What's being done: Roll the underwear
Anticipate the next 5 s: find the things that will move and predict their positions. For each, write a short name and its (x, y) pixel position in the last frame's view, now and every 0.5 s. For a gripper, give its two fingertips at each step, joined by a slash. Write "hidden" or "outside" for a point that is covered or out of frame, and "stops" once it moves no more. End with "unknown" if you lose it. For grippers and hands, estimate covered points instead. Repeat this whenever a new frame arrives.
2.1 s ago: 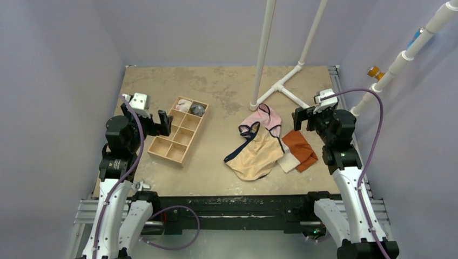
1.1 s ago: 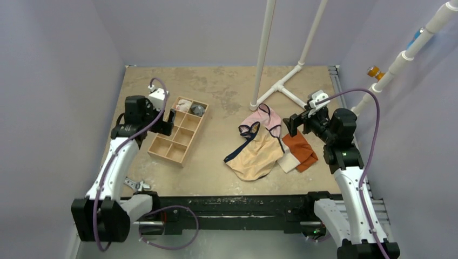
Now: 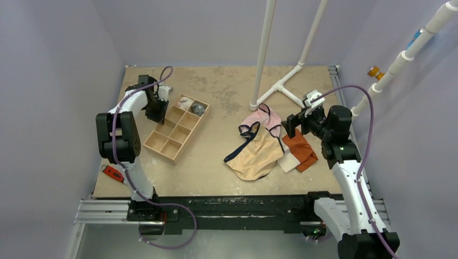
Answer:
wooden compartment tray: (177, 128) (175, 115) (174, 102) (170, 102) stops
beige underwear with navy trim: (255, 154) (255, 154) (255, 154) (255, 155) (253, 156) (238, 155) (231, 156) (231, 156) stops
pink underwear with navy trim: (262, 124) (262, 124) (262, 124) (262, 124) (262, 124) (261, 132) (260, 136) (260, 135) (269, 134) (296, 131) (299, 130)
robot's left gripper: (162, 123)/(164, 124) (162, 108)/(163, 108) (159, 101)/(160, 101) (144, 102)/(157, 104) (146, 104)/(162, 107) (150, 116)/(167, 122) (151, 117)/(167, 122) (154, 118)/(169, 123) (154, 118)/(170, 123) (155, 121)/(171, 126) (156, 121)/(173, 127)
robot's right gripper: (282, 121)/(300, 110) (281, 122)/(298, 111) (282, 129)/(299, 119) (269, 147)/(280, 132) (267, 150)/(270, 145) (233, 133)/(233, 133) (242, 134)/(249, 121) (256, 132)/(265, 123) (267, 130)/(267, 130) (304, 127)/(304, 127) (295, 129)/(307, 120)

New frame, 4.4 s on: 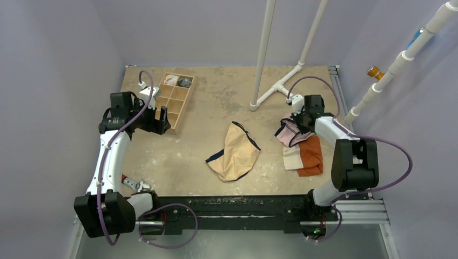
beige underwear with navy trim: (234, 154) (234, 154) (234, 154) (234, 154) (228, 136) (225, 132) stops
robot's left gripper: (155, 121)/(171, 126) (155, 121)/(173, 127) (167, 128)/(182, 138) (171, 135)/(185, 148) (168, 129)/(183, 141) (167, 127)/(182, 139) (191, 134)/(200, 150) (209, 146)/(211, 163) (219, 153)/(219, 159) (217, 156)/(217, 156) (215, 150)/(215, 150)
robot's right gripper: (300, 128)/(300, 128) (300, 130)/(313, 122) (249, 129)/(256, 118) (229, 126)/(231, 123) (220, 89)/(220, 89) (244, 167)/(247, 149) (239, 146)/(247, 129) (226, 138)/(232, 129) (238, 130)/(241, 126) (251, 129)/(254, 127) (248, 139)/(252, 133)

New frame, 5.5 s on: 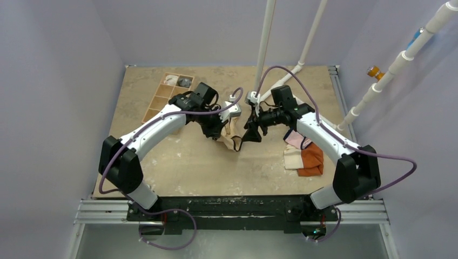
beige underwear with navy trim: (228, 130) (228, 132) (228, 132) (228, 129) (225, 121) (225, 134) (227, 137) (229, 140) (231, 142) stops
robot's left gripper: (220, 137)/(220, 137) (219, 140)/(219, 140) (221, 138)/(221, 138) (217, 129)/(217, 129) (211, 106)/(211, 106) (212, 102)/(212, 102) (211, 105)/(211, 105) (216, 165)/(218, 175) (203, 130)/(210, 137) (217, 130)/(224, 130) (218, 131)/(225, 130)
robot's right gripper: (242, 139)/(243, 129) (233, 146)/(235, 134) (232, 145)/(233, 138) (230, 126)/(230, 126) (231, 101)/(231, 101) (233, 103)/(233, 103) (235, 97)/(235, 97) (255, 160)/(256, 154) (246, 147)/(249, 141) (250, 134)/(255, 130) (250, 145)/(255, 139)

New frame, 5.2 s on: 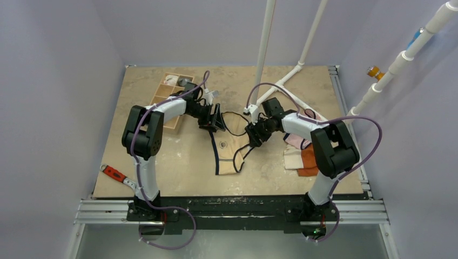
robot's left gripper: (217, 131)/(225, 130) (215, 130)/(223, 130) (222, 152)/(227, 158) (227, 166)/(230, 175) (230, 170)/(230, 185) (232, 167)/(231, 182) (228, 172)/(226, 186) (228, 173)/(226, 188) (227, 173)/(226, 188) (224, 176)/(223, 192) (223, 176)/(223, 192)
robot's right gripper: (250, 145)/(255, 139) (250, 148)/(256, 140) (250, 144)/(257, 136) (251, 142)/(258, 134) (250, 140)/(257, 132) (250, 140)/(256, 132) (253, 139)/(259, 131) (260, 142)/(265, 132) (261, 151)/(268, 140) (257, 144)/(265, 135) (254, 138)/(261, 130)

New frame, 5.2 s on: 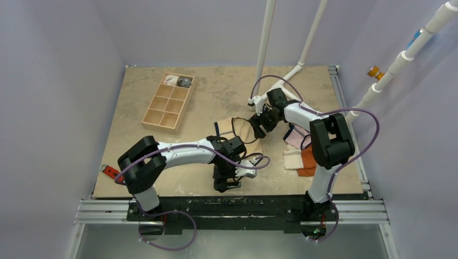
beige underwear with navy trim: (238, 149) (238, 149) (238, 149) (238, 149) (238, 149) (238, 149) (245, 154) (251, 157) (250, 156) (243, 155) (241, 159)
robot's left gripper: (223, 176)/(223, 192) (221, 175)/(222, 191) (220, 168)/(220, 186) (210, 147)/(215, 162) (197, 131)/(208, 139) (184, 122)/(197, 126) (181, 118)/(194, 122) (184, 120)/(196, 123) (183, 118)/(195, 121) (171, 118)/(187, 122) (168, 120)/(184, 124)
robot's right gripper: (256, 136)/(263, 128) (257, 135)/(264, 126) (249, 136)/(253, 129) (242, 144)/(244, 140) (244, 139)/(248, 131) (225, 163)/(226, 153) (238, 176)/(237, 165) (252, 154)/(255, 142) (235, 138)/(240, 130) (218, 142)/(221, 132) (226, 153)/(227, 138)

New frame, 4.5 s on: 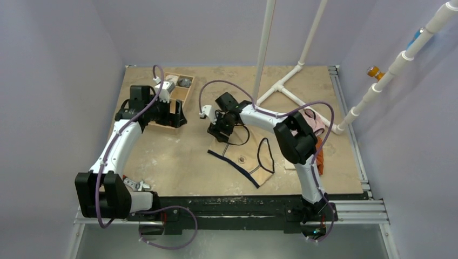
robot's left gripper: (171, 118)/(187, 122) (168, 119)/(184, 124) (207, 133)/(212, 142) (217, 148)/(218, 155) (214, 151)/(214, 151) (212, 155)/(212, 155) (210, 158)/(210, 158) (209, 159)/(209, 159) (210, 160)/(211, 163) (209, 161)/(210, 165) (207, 156)/(210, 166)
robot's right gripper: (219, 141)/(222, 131) (226, 153)/(226, 138) (257, 157)/(261, 144) (271, 165)/(274, 154) (269, 167)/(272, 157) (266, 156)/(267, 153) (269, 154)/(269, 154) (272, 153)/(272, 152) (263, 143)/(268, 137) (255, 142)/(259, 137) (254, 141)/(255, 140)

